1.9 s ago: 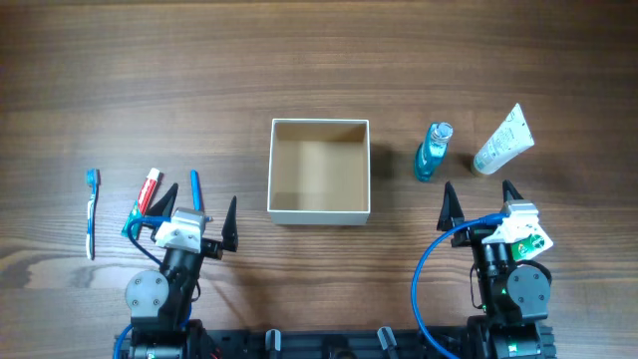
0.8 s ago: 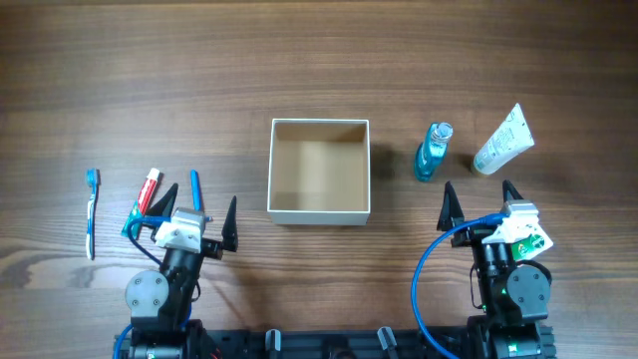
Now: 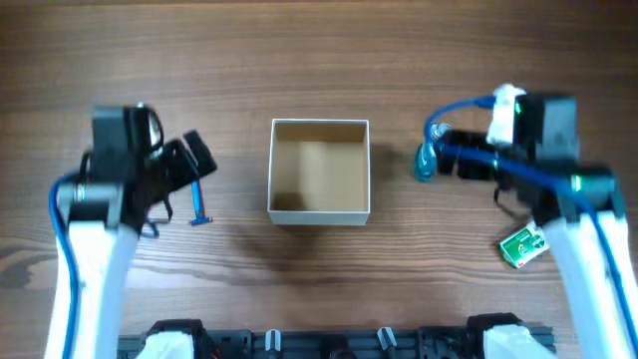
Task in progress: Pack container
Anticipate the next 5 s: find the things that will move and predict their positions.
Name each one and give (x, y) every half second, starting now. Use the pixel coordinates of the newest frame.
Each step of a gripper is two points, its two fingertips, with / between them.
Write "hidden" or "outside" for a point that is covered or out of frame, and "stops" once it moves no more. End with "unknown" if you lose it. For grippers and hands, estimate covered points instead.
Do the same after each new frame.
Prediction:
blue mouthwash bottle: (432, 153) (432, 153) (435, 155) (399, 111) (303, 141) (298, 146) (299, 142) stops
white lotion tube: hidden (504, 143) (504, 143) (504, 143) (504, 143) (504, 143) (504, 143) (504, 143) (506, 143) (405, 124) (338, 137)
robot's left gripper: (158, 177)/(206, 153) (167, 165)/(214, 141) (167, 165)/(214, 141) (149, 171)/(196, 143) (132, 174)/(178, 143) (132, 174)/(178, 143) (132, 174)/(178, 142) (132, 174)/(177, 142) (132, 174)/(177, 143) (127, 188)/(174, 157) (123, 186)/(173, 158)
robot's right gripper: (438, 144)/(490, 149) (419, 131)/(460, 137) (434, 142)/(450, 144) (396, 99)/(415, 97) (296, 125)/(313, 123) (286, 133)/(317, 131) (375, 54)/(434, 58) (519, 113)/(573, 128) (513, 126)/(523, 128) (434, 103)/(436, 103) (339, 126)/(342, 126)

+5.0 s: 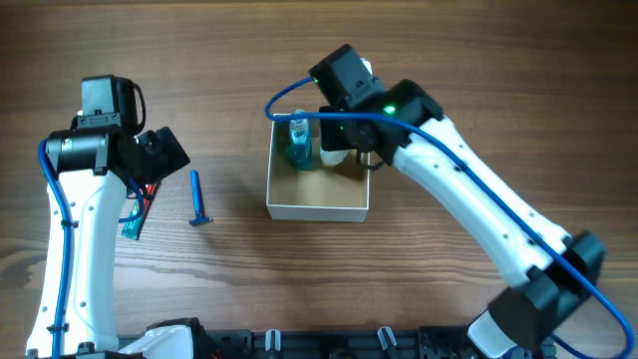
green and white soap pack: hidden hidden hidden (525, 244) (525, 244) (524, 244) (511, 232) (465, 177) hidden hidden (311, 189)
robot's right gripper: (339, 126)/(342, 126) (332, 125)/(334, 125) (317, 124)/(347, 121) (536, 115)/(576, 167) (523, 205)/(547, 251) (511, 218)/(539, 257) (513, 222)/(531, 247) (509, 190)/(529, 208) (341, 164)/(362, 142) (325, 175)/(349, 146) (426, 112)/(485, 115)

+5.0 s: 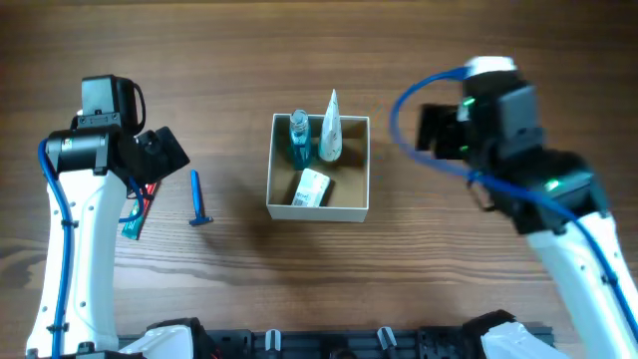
blue razor: (198, 198) (198, 198) (198, 198) (191, 200) hidden hidden (311, 193) (313, 188) stops
red and teal toothpaste tube: (141, 206) (141, 206) (141, 206) (141, 206) hidden (141, 206) hidden (141, 206) (140, 206) (155, 177) (246, 164)
robot's left gripper: (123, 186)/(172, 158) (149, 193)/(193, 172) (180, 210)/(213, 198) (194, 208)/(198, 207) (210, 143)/(212, 144) (296, 172)/(296, 173) (276, 142)/(303, 182) (106, 184)/(154, 170) (133, 198)/(161, 189) (150, 194)/(152, 193) (278, 144)/(278, 144)
robot's right gripper: (426, 112)/(485, 115) (439, 140)/(486, 158) (439, 142)/(486, 161) (439, 144)/(486, 163) (439, 142)/(486, 161) (439, 139)/(486, 158) stops

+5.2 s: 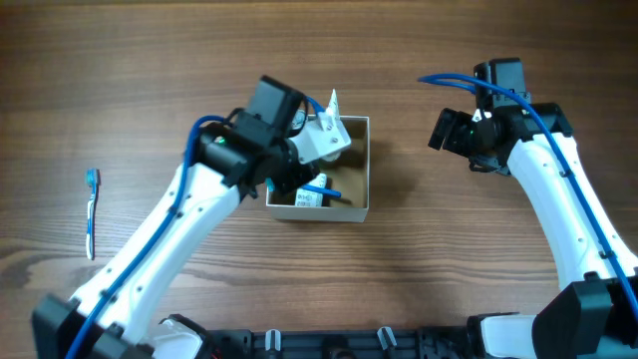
blue razor: (313, 188) (306, 196) (305, 196) (305, 196) (305, 196) (305, 197) (303, 200) stops
red and teal toothpaste tube: (293, 166) (325, 171) stops
blue and white toothbrush: (91, 213) (91, 213) (91, 213) (93, 200) (98, 175) (241, 136) (315, 183) (321, 190) stops
robot's left gripper: (311, 159)/(311, 159) (251, 117)/(289, 155) (54, 214)/(97, 183) (92, 215)/(110, 203) (100, 206)/(102, 205) (263, 141)/(264, 142) (299, 154)/(316, 191) (142, 115)/(198, 112) (152, 220)/(206, 211) (155, 227)/(208, 217) (155, 227)/(208, 217)
robot's right gripper: (439, 137)/(485, 156) (439, 139)/(486, 157) (439, 139)/(486, 157) (439, 142)/(486, 160) (439, 141)/(486, 158) (475, 127)/(509, 164) (472, 129)/(507, 164) (420, 95)/(473, 93) (438, 197)/(485, 209) (459, 174)/(516, 170) (446, 187)/(501, 180)

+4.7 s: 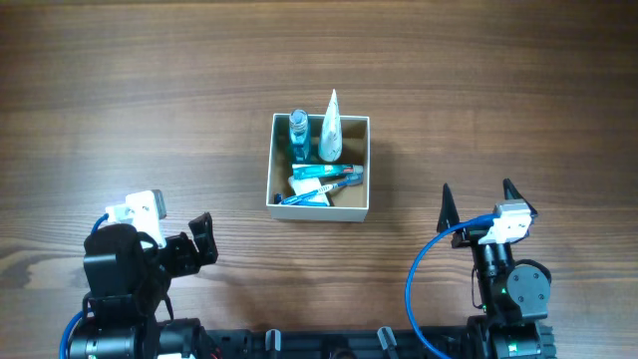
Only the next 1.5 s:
robot's left gripper: (155, 227)/(208, 217) (157, 234)/(210, 224) (163, 189)/(217, 192) (164, 188)/(219, 192)

